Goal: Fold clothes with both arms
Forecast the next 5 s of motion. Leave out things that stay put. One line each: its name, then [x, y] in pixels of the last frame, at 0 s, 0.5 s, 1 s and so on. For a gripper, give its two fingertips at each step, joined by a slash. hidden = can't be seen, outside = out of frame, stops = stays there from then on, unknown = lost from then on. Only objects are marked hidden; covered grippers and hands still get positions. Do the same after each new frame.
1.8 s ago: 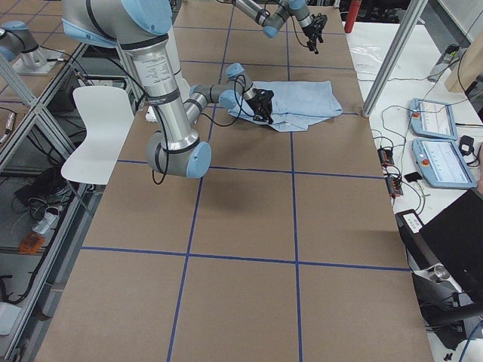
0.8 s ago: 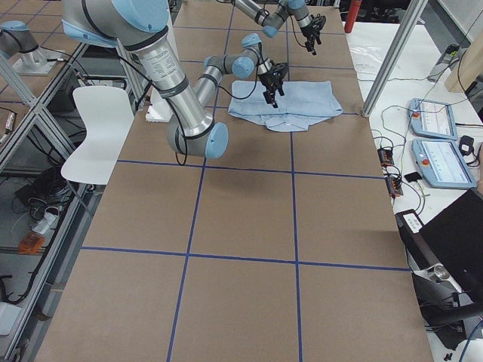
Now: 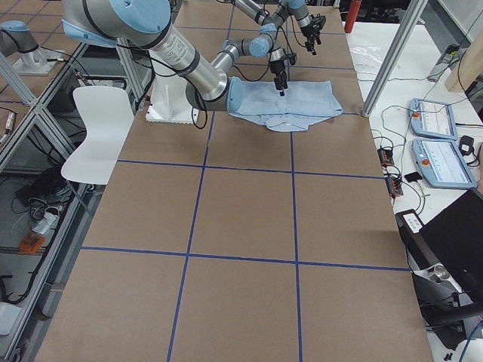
robot's left gripper: [319, 46]/[315, 56] [319, 46]/[314, 56] [319, 46]/[314, 56] [319, 46]/[314, 55] [317, 45]/[312, 54] [317, 44]/[312, 54] [316, 45]/[311, 55] [304, 51]/[299, 58] [269, 65]/[265, 70] [244, 75]/[243, 80] [239, 81]/[239, 85]
robot's right gripper: [286, 89]/[283, 96] [280, 96]/[278, 101] [280, 100]/[278, 105] [280, 104]/[279, 109] [281, 107]/[281, 110] [281, 125]/[282, 127] [282, 129]/[285, 133] [278, 117]/[279, 129] [271, 113]/[268, 129] [268, 111]/[265, 127] [267, 111]/[264, 127]

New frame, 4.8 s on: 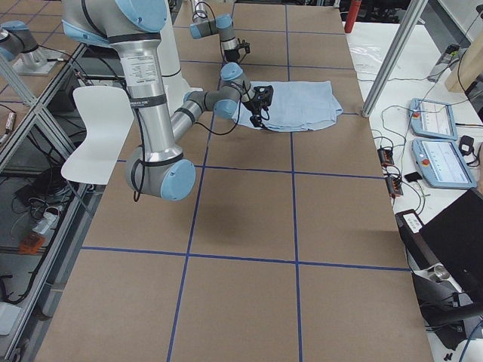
robot's left gripper: [239, 79]/[239, 84] [238, 82]/[239, 86] [238, 85]/[238, 87] [238, 86]/[238, 86] [238, 86]/[238, 86] [238, 85]/[238, 85] [238, 85]/[238, 85] [238, 85]/[238, 85] [238, 85]/[238, 85] [238, 83]/[238, 83] [233, 72]/[233, 72]
robot's right gripper: [267, 111]/[264, 127] [266, 111]/[263, 127] [265, 111]/[262, 127] [263, 108]/[258, 123] [252, 103]/[242, 114] [243, 104]/[233, 113] [239, 107]/[229, 116] [239, 108]/[230, 115] [237, 109]/[236, 111] [239, 109]/[239, 109] [233, 99]/[233, 99]

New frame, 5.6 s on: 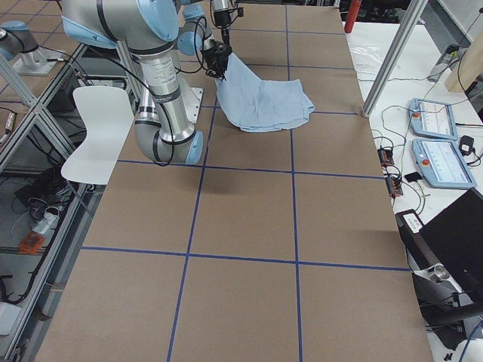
light blue shirt: [262, 99] [271, 100] [280, 101] [283, 102] stops
robot's left gripper: [229, 55]/[229, 55] [256, 54]/[256, 54] [284, 60]/[284, 60] [296, 72]/[296, 72] [299, 78]/[299, 78] [299, 78]/[299, 79] [300, 74]/[300, 79] [300, 70]/[301, 79] stops
robot's right gripper: [225, 82]/[225, 82] [248, 77]/[248, 77] [278, 82]/[278, 82] [297, 92]/[296, 92] [301, 98]/[301, 98] [302, 100]/[301, 100] [305, 94]/[301, 100] [301, 94]/[295, 106] [293, 103]/[287, 114] [286, 106]/[282, 116] [282, 111]/[282, 112]

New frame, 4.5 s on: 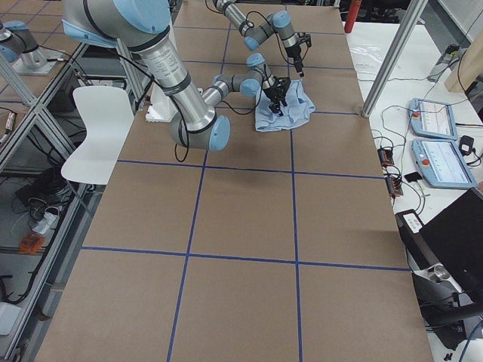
robot's right gripper: [286, 106]/[282, 116] [282, 111]/[282, 112] [288, 111]/[288, 111] [300, 114]/[300, 114] [303, 108]/[301, 114] [294, 97]/[289, 110] [270, 104]/[265, 117] [264, 110]/[260, 123] [266, 115]/[262, 128] [265, 110]/[261, 123] [271, 101]/[269, 114]

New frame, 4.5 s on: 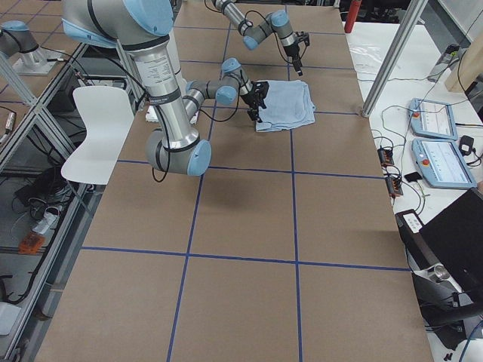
robot's left gripper: [301, 68]/[301, 76] [297, 63]/[296, 70] [299, 29]/[293, 38] outside/[288, 5] outside/[275, 2] outside/[264, 2] outside/[263, 0] outside outside stops
robot's right gripper: [265, 109]/[261, 122] [273, 101]/[270, 114] [297, 121]/[300, 136] [310, 183]/[320, 203] [278, 241]/[284, 268] [267, 250]/[270, 279] [265, 251]/[267, 281] [252, 254]/[253, 283] [248, 257]/[248, 286] [249, 257]/[248, 286] [257, 248]/[259, 276]

